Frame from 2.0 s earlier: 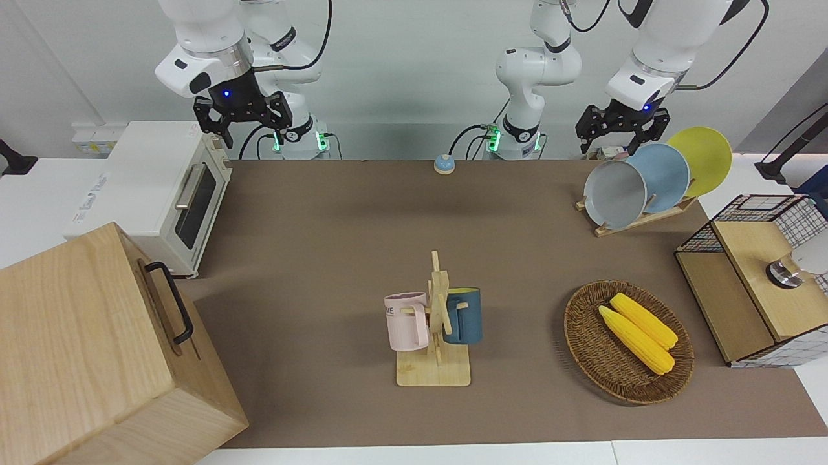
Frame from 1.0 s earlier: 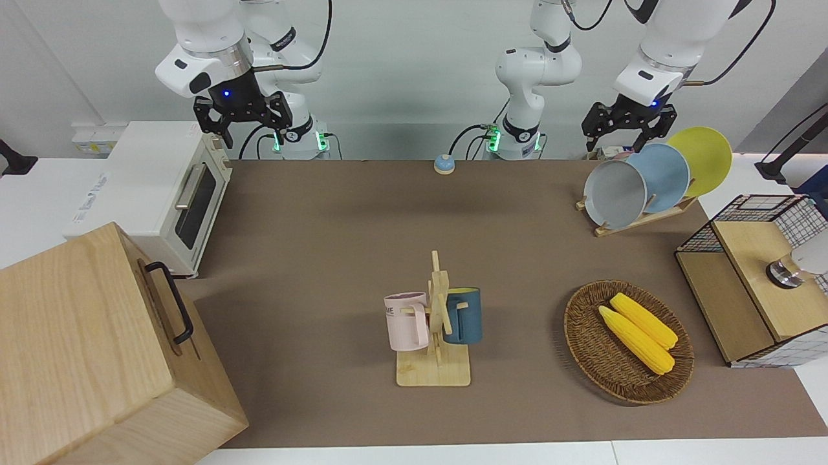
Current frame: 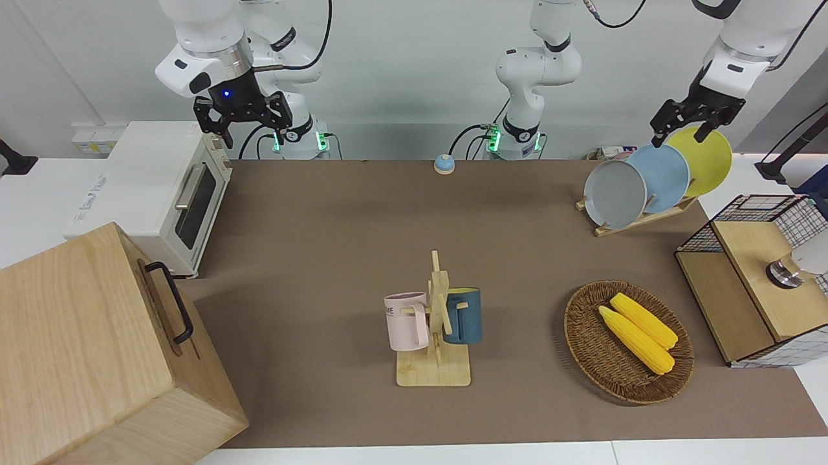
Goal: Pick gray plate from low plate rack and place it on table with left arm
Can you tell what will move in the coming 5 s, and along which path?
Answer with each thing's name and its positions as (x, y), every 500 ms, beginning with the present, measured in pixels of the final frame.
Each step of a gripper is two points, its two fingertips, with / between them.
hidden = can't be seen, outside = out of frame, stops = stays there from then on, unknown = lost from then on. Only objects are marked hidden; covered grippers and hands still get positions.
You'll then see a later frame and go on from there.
gray plate: (615, 194) (615, 194) (615, 194) (615, 194) (615, 194) (615, 194) (615, 194) (615, 194) (616, 190) (626, 176) (630, 162)
robot's left gripper: (657, 144)/(696, 139) (656, 147)/(694, 141) (640, 158)/(678, 152) (631, 167)/(668, 161) (624, 176)/(659, 171) (618, 182)/(651, 177) (615, 184)/(647, 179) (626, 185)/(632, 184) (627, 184)/(631, 184) (642, 166)/(646, 165) (649, 150)/(653, 150)

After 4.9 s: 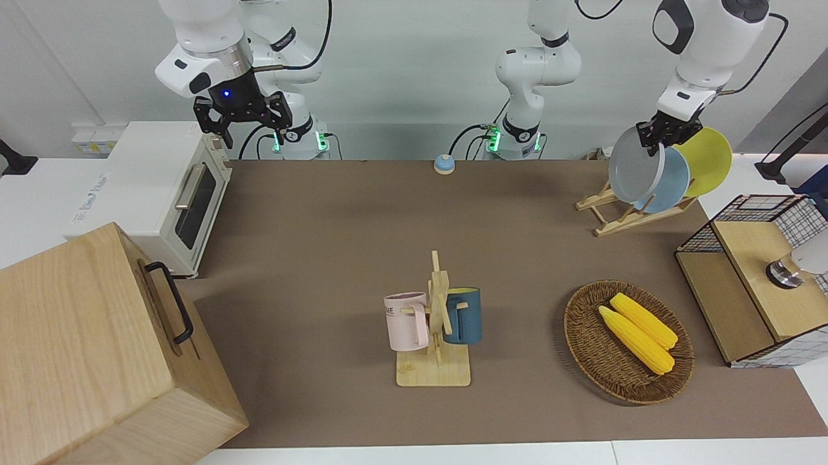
gray plate: (637, 163) (612, 161) (587, 158) (567, 161) (550, 171) (538, 181) (533, 187) (528, 193) (526, 199) (524, 201) (522, 208)
robot's left gripper: (650, 154)/(655, 153) (632, 150)/(636, 150) (604, 149)/(608, 150) (583, 156)/(586, 157) (568, 166)/(571, 167) (554, 180)/(557, 181) (548, 187)/(551, 188) (544, 190)/(547, 191) (542, 196)/(545, 197) (541, 197)/(544, 198) (536, 195)/(552, 201)

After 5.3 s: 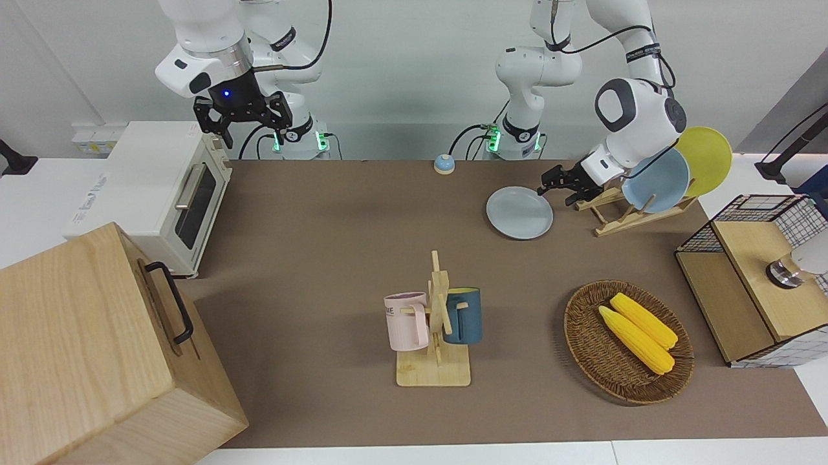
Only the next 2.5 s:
robot's left gripper: (540, 193)/(566, 202) (558, 190)/(587, 197) (577, 173)/(610, 178) (596, 147)/(633, 152) (613, 131)/(654, 133) (606, 138)/(649, 140)

